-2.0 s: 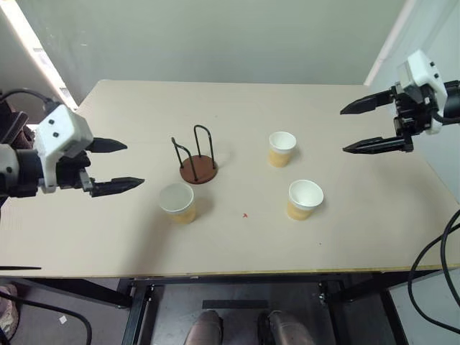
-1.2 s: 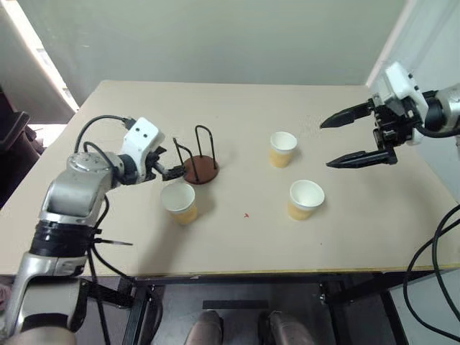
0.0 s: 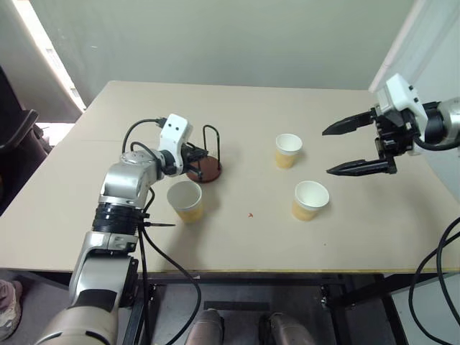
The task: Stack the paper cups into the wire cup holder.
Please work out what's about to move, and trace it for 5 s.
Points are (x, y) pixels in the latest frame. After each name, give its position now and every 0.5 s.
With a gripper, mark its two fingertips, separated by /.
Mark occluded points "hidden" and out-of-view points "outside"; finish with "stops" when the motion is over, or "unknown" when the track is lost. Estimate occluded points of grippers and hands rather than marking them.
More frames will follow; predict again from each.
wire cup holder with wooden base: (203, 157) (221, 145) (258, 196) (261, 206) (262, 208) (260, 210) (257, 211) (255, 211) (254, 212) (251, 213) (250, 213)
yellow and white paper cup: (310, 201) (312, 201) (315, 202) (313, 203) (313, 203) (312, 204) (310, 204) (309, 201) (328, 121) (285, 154) (266, 168)
yellow and white paper cup: (287, 151) (290, 151) (292, 152) (290, 153) (290, 153) (288, 153) (285, 153) (283, 152) (283, 152) (280, 152) (278, 152)
yellow and white paper cup: (186, 201) (188, 201) (192, 203) hidden (189, 205) (187, 207) (183, 209) (181, 210) (179, 211) (176, 213) (175, 212)
left gripper: (204, 151)/(208, 153) (222, 139)/(226, 141) (262, 190)/(265, 193) (259, 208)/(262, 211) (252, 204)/(261, 225) (232, 184)/(245, 212) (209, 164)/(218, 201) (175, 144)/(187, 189) (170, 153)/(182, 193) (174, 158)/(186, 198) (177, 163)/(189, 201)
right gripper: (322, 134)/(326, 172) (322, 132)/(326, 170) (328, 159)/(339, 198) (324, 177)/(336, 215) (319, 180)/(330, 217) (312, 190)/(322, 223) (305, 201)/(314, 231) (312, 202)/(305, 216) (349, 119)/(323, 142) (301, 150)/(284, 174) (280, 165)/(268, 188)

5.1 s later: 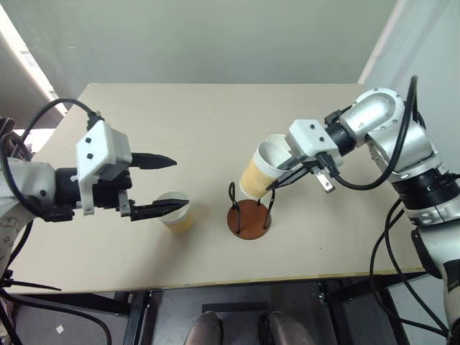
yellow and white paper cup: (264, 170) (246, 205) stops
yellow and white paper cup: (277, 152) (276, 151) (275, 150) (275, 151) (277, 151) (275, 148) (258, 142) (252, 171) (255, 175) (251, 187) (245, 199)
left gripper: (178, 164)/(190, 201) (176, 159)/(190, 195) (172, 130)/(193, 162) (182, 139)/(202, 170) (182, 144)/(201, 176) (175, 143)/(193, 177) (153, 142)/(165, 180) (147, 181)/(157, 216) (146, 185)/(156, 219) (144, 186)/(154, 219) (149, 191)/(158, 223)
right gripper: (277, 167)/(266, 190) (260, 172)/(273, 199) (285, 134)/(282, 162) (279, 144)/(275, 165) (278, 151)/(274, 164) (279, 148)/(273, 158) (274, 140)/(265, 156) (263, 172)/(258, 185) (266, 176)/(261, 188) (260, 180)/(264, 197) (249, 165)/(258, 192)

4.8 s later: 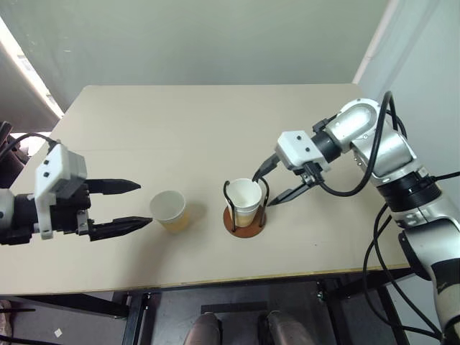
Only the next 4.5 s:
wire cup holder with wooden base: (245, 211) (246, 211) (245, 211) (249, 209) (253, 209) (257, 209) (257, 209) (257, 209) (254, 210) (253, 211)
yellow and white paper cup: (244, 205) (245, 205) (244, 205) (247, 204) (251, 204) (256, 204) (257, 204) (258, 205) (254, 205) (253, 206)
yellow and white paper cup: (244, 199) (245, 200) (244, 199) (247, 198) (252, 198) (256, 198) (258, 198) (259, 199) (255, 200) (254, 201)
yellow and white paper cup: (170, 211) (169, 211) (167, 212) (173, 199) (229, 141) (257, 157) (254, 168) (258, 186) (256, 194) (254, 195)
left gripper: (142, 187)/(153, 219) (159, 198)/(165, 229) (171, 209)/(173, 224) (174, 199)/(179, 206) (220, 141)/(228, 153) (250, 157)/(256, 170) (249, 169)/(254, 181) (258, 169)/(247, 198) (220, 154)/(212, 190) (160, 160)/(163, 193)
right gripper: (252, 181)/(267, 206) (243, 140)/(246, 171) (242, 144)/(245, 182) (252, 157)/(259, 194) (308, 165)/(318, 202) (336, 163)/(343, 202) (339, 162)/(343, 200) (339, 160)/(341, 197) (336, 154)/(339, 188) (341, 144)/(345, 173)

